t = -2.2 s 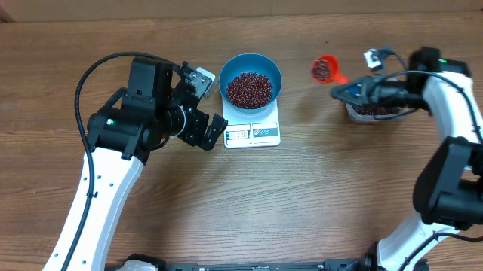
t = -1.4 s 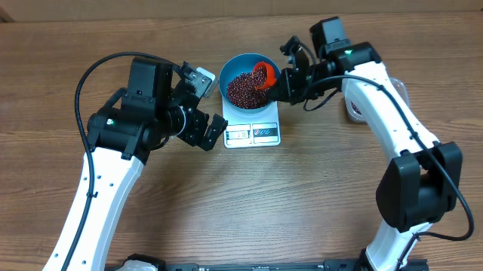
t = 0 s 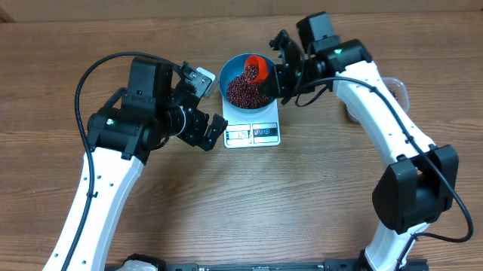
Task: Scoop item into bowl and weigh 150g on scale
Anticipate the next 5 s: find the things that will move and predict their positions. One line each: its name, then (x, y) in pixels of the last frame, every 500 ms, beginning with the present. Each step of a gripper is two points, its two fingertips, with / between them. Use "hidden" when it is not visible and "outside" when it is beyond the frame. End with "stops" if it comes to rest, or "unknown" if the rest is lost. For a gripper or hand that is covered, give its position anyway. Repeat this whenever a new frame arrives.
red scoop with blue handle: (260, 73) (263, 71) (262, 72) (266, 70) (274, 66) (272, 69) (265, 73) stops
robot's right gripper: (263, 89)/(263, 89) (266, 87)/(266, 87) (262, 93)/(262, 93) (264, 92)/(264, 92) (275, 84)/(275, 84) (273, 86)/(273, 86) (267, 91)/(267, 91) stops

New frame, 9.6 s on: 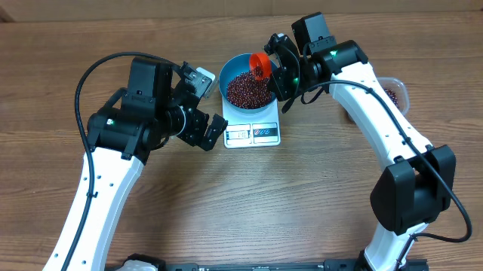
red scoop with blue handle: (265, 70) (265, 71) (264, 72) (264, 72) (264, 72) (263, 71) (263, 70) (277, 60) (355, 62) (381, 89) (375, 97)
robot's right gripper: (271, 87)/(271, 87) (270, 89)/(270, 89) (273, 87)/(273, 87) (273, 87)/(273, 87) (272, 85)/(272, 85) (273, 84)/(273, 84) (272, 81)/(272, 81) (277, 74)/(277, 74) (376, 74)/(376, 74) (378, 107)/(378, 107) (373, 115)/(373, 115)

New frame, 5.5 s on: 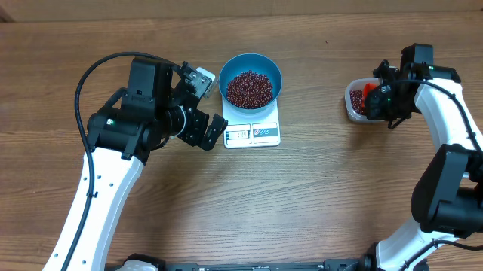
red scoop with blue handle: (372, 97) (372, 94) (372, 92) (371, 89) (335, 78) (274, 72) (260, 75) (257, 77) (257, 77) (258, 74) (257, 72)
robot's right gripper: (367, 115)/(367, 115) (359, 119)/(359, 119) (376, 113)/(376, 113) (369, 105)/(369, 105) (336, 96)/(336, 96) (277, 90)/(277, 90) (261, 93)/(261, 93) (267, 88)/(267, 88) (267, 88)/(267, 88) (267, 82)/(267, 82) (269, 76)/(269, 76)

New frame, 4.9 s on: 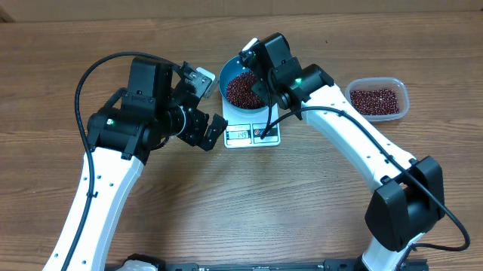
red scoop with blue handle: (258, 72) (254, 72) (321, 49) (388, 45) (389, 81) (377, 102) (374, 109) stops
robot's right gripper: (269, 78)/(269, 78) (268, 75)/(268, 75) (322, 58)/(322, 58) (392, 60)/(392, 60) (376, 95)/(376, 95) (371, 94)/(373, 100) (362, 102)/(372, 135) (380, 105)/(404, 132) (388, 139)/(425, 157) (390, 139)/(432, 152) (375, 130)/(422, 130)

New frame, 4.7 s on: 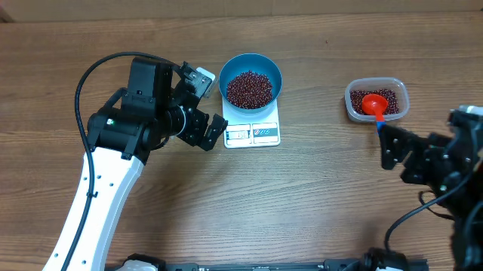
robot's left gripper: (192, 105)/(226, 125) (192, 105)/(226, 125) (192, 105)/(226, 125) (192, 105)/(226, 125) (192, 105)/(226, 125) (192, 106)/(226, 125) (187, 101)/(222, 122) (142, 115)/(186, 133) (133, 140)/(178, 152) (136, 152)/(178, 160) (133, 155)/(175, 161)
robot's right gripper: (381, 128)/(427, 133) (362, 135)/(407, 132) (342, 153)/(381, 147) stops

